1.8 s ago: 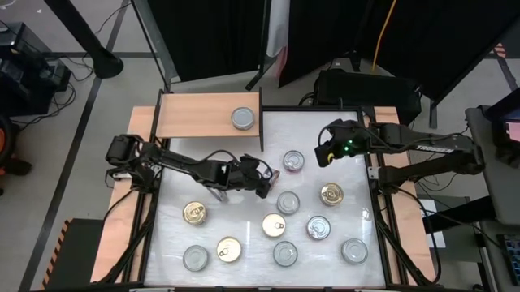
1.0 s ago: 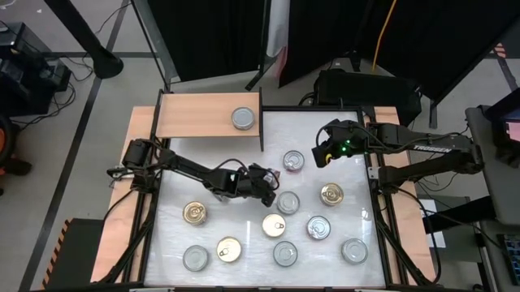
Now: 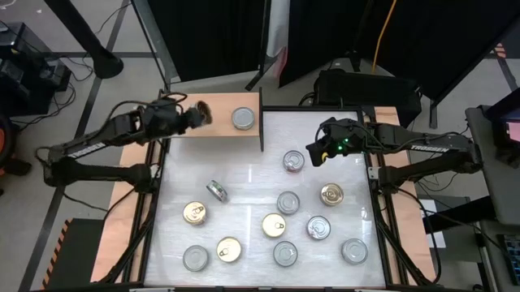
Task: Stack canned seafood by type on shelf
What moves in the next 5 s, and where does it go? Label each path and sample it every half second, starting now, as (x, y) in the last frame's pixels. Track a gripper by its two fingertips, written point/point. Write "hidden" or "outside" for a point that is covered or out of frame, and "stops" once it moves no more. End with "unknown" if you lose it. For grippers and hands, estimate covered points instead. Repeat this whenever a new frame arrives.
gold-lid can with pink label: (200, 114) (211, 114) (215, 118) stops
robot's left gripper: (198, 119)/(205, 116) (209, 118)/(216, 114) (213, 124)/(224, 115) (215, 135)/(227, 128) (200, 124)/(210, 119) (194, 118)/(194, 118) (205, 119)/(205, 119) (199, 123)/(200, 123) (197, 139)/(197, 139) (199, 152)/(199, 152) (205, 163)/(205, 163)
robot's right gripper: (306, 148)/(306, 148) (298, 152)/(298, 152) (296, 152)/(296, 152) (294, 154)/(294, 154) (293, 157)/(293, 157) (285, 151)/(285, 151) (281, 143)/(281, 143) (282, 137)/(282, 137) (298, 162)/(298, 162) (297, 193)/(297, 193) (333, 203)/(333, 203)

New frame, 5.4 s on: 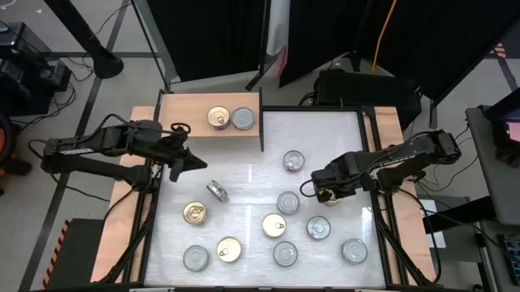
robot's right gripper: (341, 196)/(341, 196) (330, 198)/(330, 198) (336, 207)/(336, 207) (336, 206)/(336, 206) (337, 207)/(337, 207) (332, 209)/(332, 209) (333, 205)/(333, 205) (328, 208)/(328, 208) (333, 210)/(333, 210) (336, 204)/(336, 204) (337, 207)/(337, 207)

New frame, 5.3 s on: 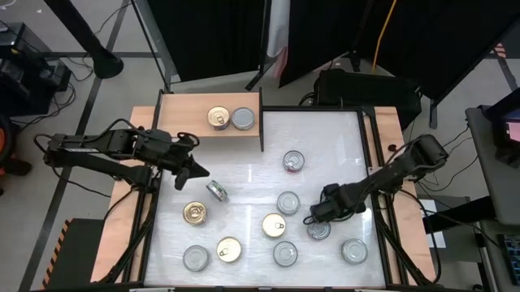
gold-lid can with blue label: hidden (331, 199) (332, 200) (328, 197) (306, 178) (284, 160) (258, 133) (241, 114) (236, 109) (228, 103) (219, 97)
robot's left gripper: (209, 174)/(209, 174) (208, 177)/(208, 177) (209, 170)/(210, 176) (209, 164)/(212, 171) (209, 155)/(213, 162) (218, 137)/(222, 143) (225, 111)/(232, 121) (222, 110)/(221, 118) (229, 107)/(228, 112) (236, 107)/(235, 112) (213, 69)/(213, 68)
robot's right gripper: (334, 214)/(334, 214) (338, 208)/(340, 207) (337, 204)/(337, 184) (336, 208)/(333, 189) (333, 204)/(331, 196) (292, 178)/(293, 170) (247, 121)/(248, 117) (243, 115)/(243, 110) (243, 113)/(243, 108) (243, 111)/(243, 106) (249, 97)/(250, 91)

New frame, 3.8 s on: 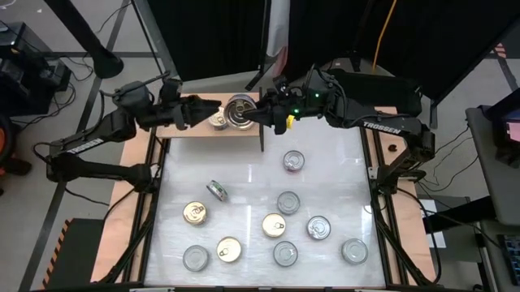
gold-lid can with blue label: (240, 112) (231, 106) (222, 99) (214, 93) (212, 103) (217, 105) stops
robot's left gripper: (222, 103)/(220, 109) (236, 107)/(234, 113) (222, 80)/(220, 82) (205, 96)/(209, 92) (205, 106)/(209, 101) (210, 109)/(216, 104) (213, 111)/(219, 106) (207, 115)/(215, 109) (208, 115)/(216, 110) (204, 104)/(213, 101) (200, 148)/(199, 159)
robot's right gripper: (243, 113)/(243, 108) (243, 113)/(242, 108) (246, 101)/(246, 96) (252, 93)/(253, 86) (252, 93)/(253, 85) (254, 88)/(256, 80) (254, 90)/(256, 83) (254, 91)/(256, 83) (254, 91)/(256, 84) (254, 92)/(256, 85) (254, 97)/(255, 89)

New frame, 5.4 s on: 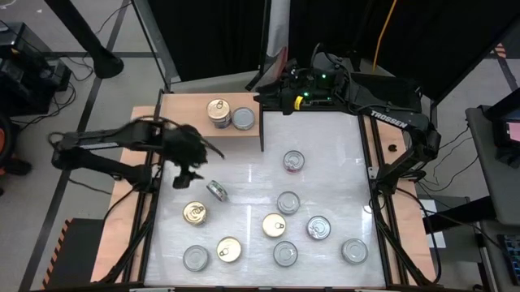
silver can with green label: (217, 191) (217, 191) (217, 190) (221, 165) (229, 106) (241, 105) (253, 104) (255, 94) (245, 97) (238, 105) (242, 109)
robot's left gripper: (207, 164)/(203, 179) (220, 181)/(213, 195) (220, 183)/(213, 195) (226, 170)/(225, 178) (222, 101)/(225, 108) (234, 99)/(236, 106) (244, 98)/(246, 105) (228, 80)/(235, 89) (190, 86)/(206, 89) (187, 93)/(203, 98) (186, 92)/(201, 97)
robot's right gripper: (255, 97)/(257, 90) (276, 90)/(279, 82) (281, 96)/(284, 87) (280, 95)/(284, 88) (261, 103)/(261, 87) (255, 104)/(253, 90) (254, 105)/(253, 98) (256, 96)/(256, 93) (242, 93)/(244, 93) (238, 102)/(241, 104) (241, 106)/(246, 109)

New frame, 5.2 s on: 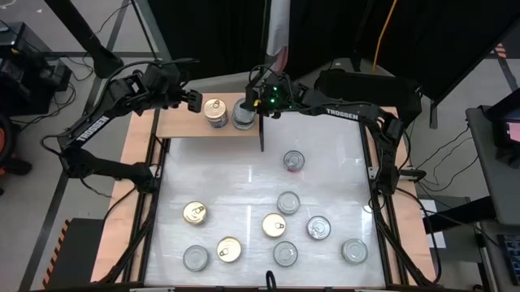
robot's left gripper: (186, 92)/(201, 97) (186, 92)/(201, 97) (189, 95)/(204, 100) (187, 96)/(202, 101) (183, 101)/(193, 103) (187, 115)/(193, 116) (185, 144)/(192, 145) (194, 178)/(198, 181) (190, 205)/(192, 207) (190, 221)/(190, 221) (187, 219)/(187, 220)
robot's right gripper: (240, 106)/(248, 110) (237, 106)/(249, 108) (237, 106)/(248, 105) (236, 97)/(247, 94) (247, 100)/(256, 94) (264, 107)/(272, 97) (289, 123)/(294, 115) (294, 140)/(296, 137) (296, 152)/(296, 151) (294, 150)/(294, 149) (290, 155)/(290, 154)

